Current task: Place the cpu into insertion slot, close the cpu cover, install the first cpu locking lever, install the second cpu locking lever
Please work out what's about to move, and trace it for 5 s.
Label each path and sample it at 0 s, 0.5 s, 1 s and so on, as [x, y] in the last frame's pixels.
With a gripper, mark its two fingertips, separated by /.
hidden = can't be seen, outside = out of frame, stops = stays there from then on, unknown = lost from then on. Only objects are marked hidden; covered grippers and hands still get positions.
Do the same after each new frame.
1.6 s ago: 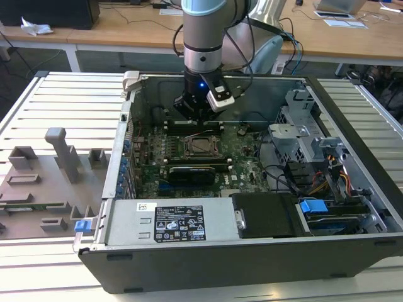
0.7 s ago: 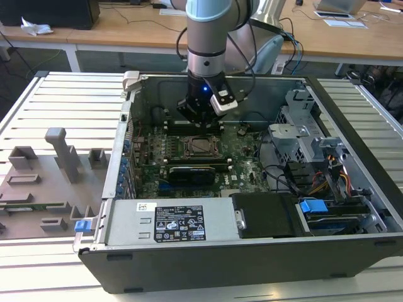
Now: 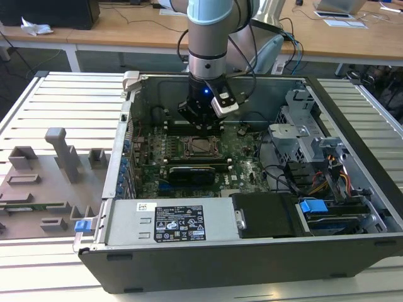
gripper: [204, 136]/[204, 136] [205, 136]/[204, 136] [205, 134]/[205, 134] [205, 139]/[205, 139] [206, 141]/[206, 141] [206, 142]/[206, 142] [206, 138]/[206, 138] [207, 136]/[206, 136] [207, 134]/[207, 134] [207, 130]/[207, 130] [208, 128]/[207, 128]

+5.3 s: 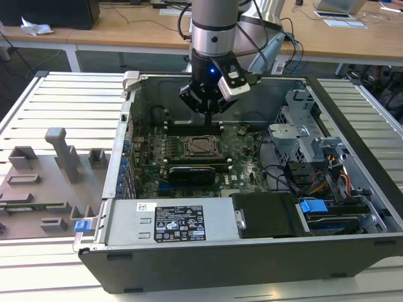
gripper: [208, 125]/[208, 125] [209, 120]/[208, 120] [209, 120]/[208, 120] [209, 120]/[208, 120] [209, 122]/[209, 122] [210, 127]/[209, 127] [210, 130]/[210, 130] [211, 134]/[210, 134] [211, 137]/[211, 137] [212, 141]/[211, 141] [212, 143]/[212, 143]

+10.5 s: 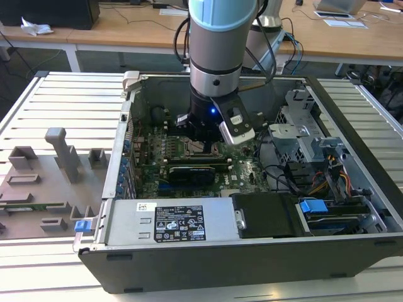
gripper: [208, 150]/[208, 150] [207, 151]/[207, 151] [206, 149]/[206, 149] [203, 150]/[203, 150] [200, 151]/[200, 151] [198, 153]/[197, 153] [194, 155]/[194, 155] [189, 156]/[189, 156] [184, 157]/[184, 157] stops

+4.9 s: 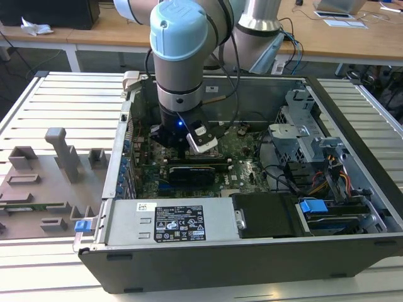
gripper: [182, 155]/[182, 155] [182, 156]/[181, 157] [182, 156]/[181, 156] [182, 156]/[182, 156] [182, 157]/[182, 157] [182, 149]/[182, 149] [186, 147]/[186, 147] [194, 148]/[194, 148] [196, 146]/[196, 146] [197, 145]/[197, 145] [199, 143]/[199, 143]

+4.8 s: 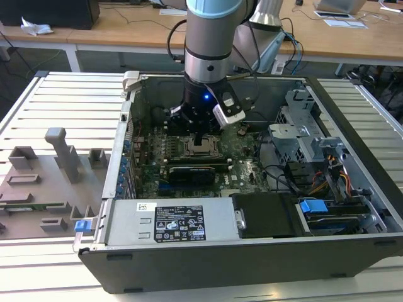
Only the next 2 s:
gripper: [198, 144]/[198, 144] [200, 142]/[199, 142] [201, 140]/[201, 140] [202, 137]/[202, 137] [204, 129]/[203, 129]

